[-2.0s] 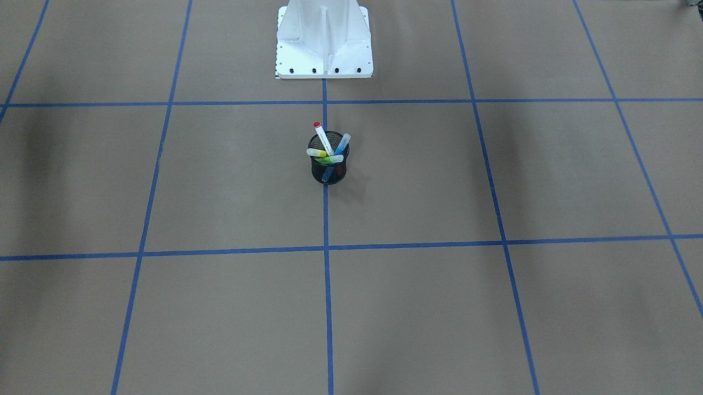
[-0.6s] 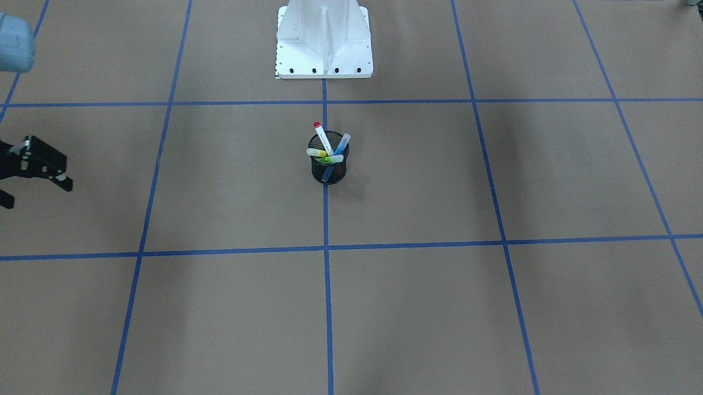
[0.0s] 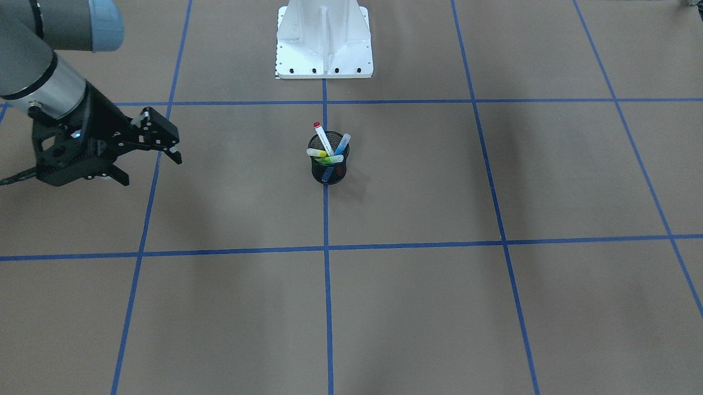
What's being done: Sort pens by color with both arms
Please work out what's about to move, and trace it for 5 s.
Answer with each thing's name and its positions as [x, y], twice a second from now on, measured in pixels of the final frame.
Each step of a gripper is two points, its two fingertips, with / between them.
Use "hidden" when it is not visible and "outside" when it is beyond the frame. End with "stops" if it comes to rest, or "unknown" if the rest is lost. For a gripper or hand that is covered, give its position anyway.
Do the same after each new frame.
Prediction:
robot's right gripper: [181, 161]/[133, 180] [251, 144]/[205, 157] [320, 126]/[277, 135] [347, 128]/[305, 127] [352, 128]/[309, 124] [354, 115]/[310, 111] [362, 116]/[320, 109] [369, 124]/[328, 111] [360, 130]/[324, 112] [364, 137]/[330, 117] [352, 149]/[322, 127]

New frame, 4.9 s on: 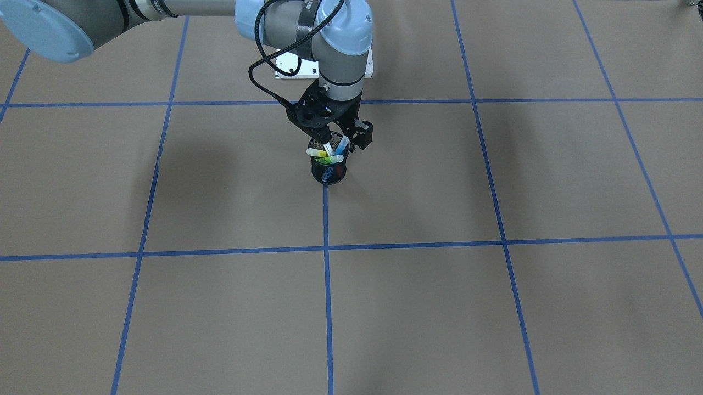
robot's right gripper: [352, 149]/[322, 127] [357, 149]/[329, 126] [358, 149]/[334, 128] [358, 147]/[337, 129] [352, 151]/[334, 135] [353, 149]/[334, 133] [353, 146]/[336, 131] [352, 145]/[338, 132] stops

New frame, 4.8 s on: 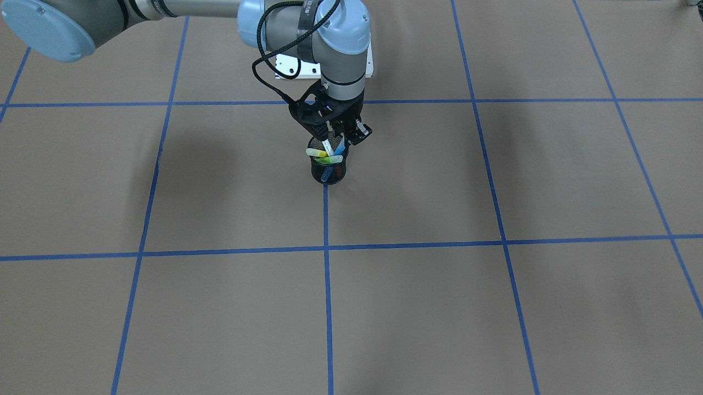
blue pen: [336, 157] [336, 157] [335, 157] [336, 152] [338, 142] [336, 138] [320, 158] [304, 177] [298, 218] [296, 233] [295, 242]
robot's right gripper: [348, 145]/[338, 136] [348, 145]/[338, 137] [347, 143]/[342, 138] [346, 139]/[341, 135] [347, 122]/[342, 118] [353, 111]/[347, 107] [333, 133]/[327, 130] [304, 167]/[297, 165] [302, 197]/[294, 197] [299, 219]/[291, 219] [299, 222]/[284, 222]

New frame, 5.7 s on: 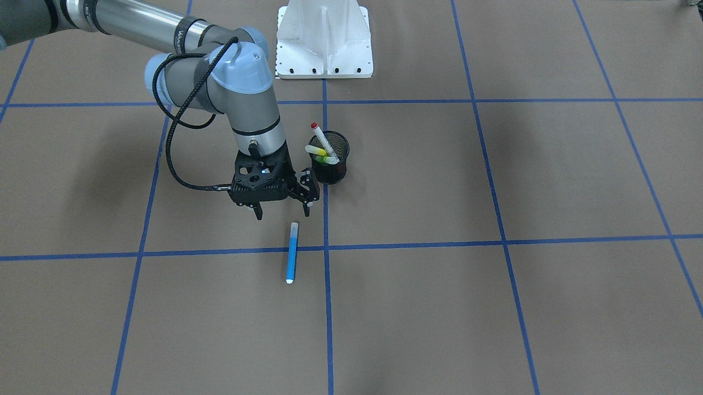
robot's left gripper: outside outside [693, 171]/[651, 164] [594, 158]/[554, 156] [483, 149]/[446, 158] [432, 129]/[405, 151] [413, 105]/[384, 132] [379, 117]/[343, 137] [354, 128]/[319, 148] [338, 132]/[304, 151] [336, 125]/[303, 144]
robot's right gripper: [305, 215]/[262, 218] [255, 212]/[210, 225] [184, 216]/[138, 235] [129, 217]/[80, 234] [104, 219]/[53, 235] [98, 215]/[48, 229] [97, 208]/[47, 222] stops

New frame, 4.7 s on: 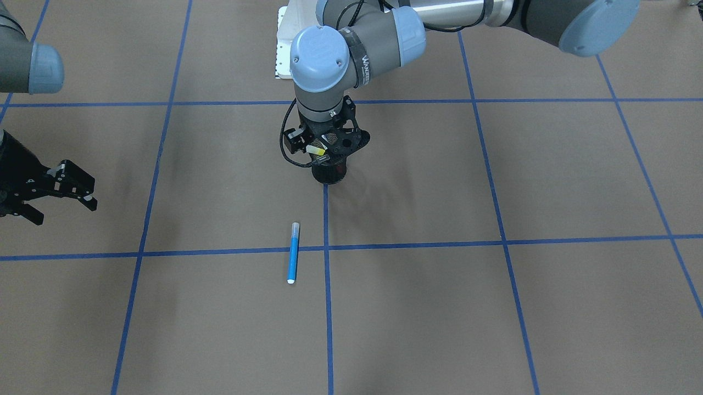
robot's left gripper: [337, 130]/[304, 150] [337, 125]/[305, 143] [337, 129]/[308, 144] [333, 124]/[305, 138] [341, 122]/[313, 134] [337, 119]/[310, 130] [334, 121]/[311, 129] [336, 124]/[314, 132] [334, 125]/[316, 131] [331, 126]/[320, 130] [329, 126]/[322, 129]

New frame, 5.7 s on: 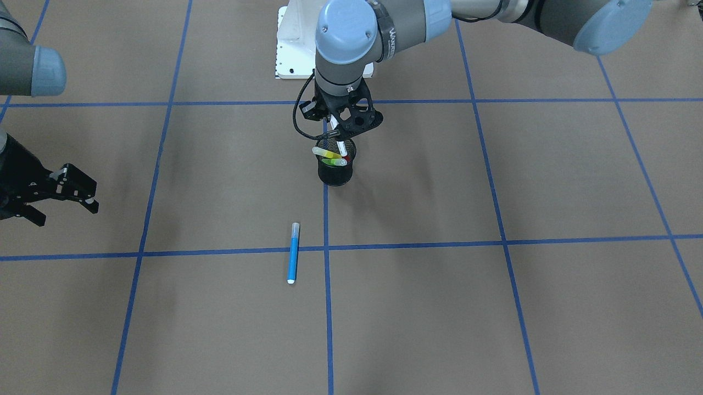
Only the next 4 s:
white marker with red cap: [339, 139] [340, 125] [342, 173] [344, 232] [337, 244] [330, 251] [322, 257] stops
robot's left gripper: [336, 112]/[329, 115] [336, 94]/[328, 96] [347, 122]/[338, 124] [349, 199]/[340, 199] [346, 246]/[336, 246] [336, 242]/[328, 241] [332, 237]/[321, 236] [343, 236]/[313, 232] [392, 219]/[361, 213]
robot's right gripper: [96, 210]/[47, 222] [96, 210]/[47, 221] [97, 209]/[48, 221] [97, 209]/[48, 221] [98, 210]/[49, 221] [98, 210]/[49, 221] [99, 210]/[50, 221] [131, 215]/[82, 225] [190, 207]/[140, 223]

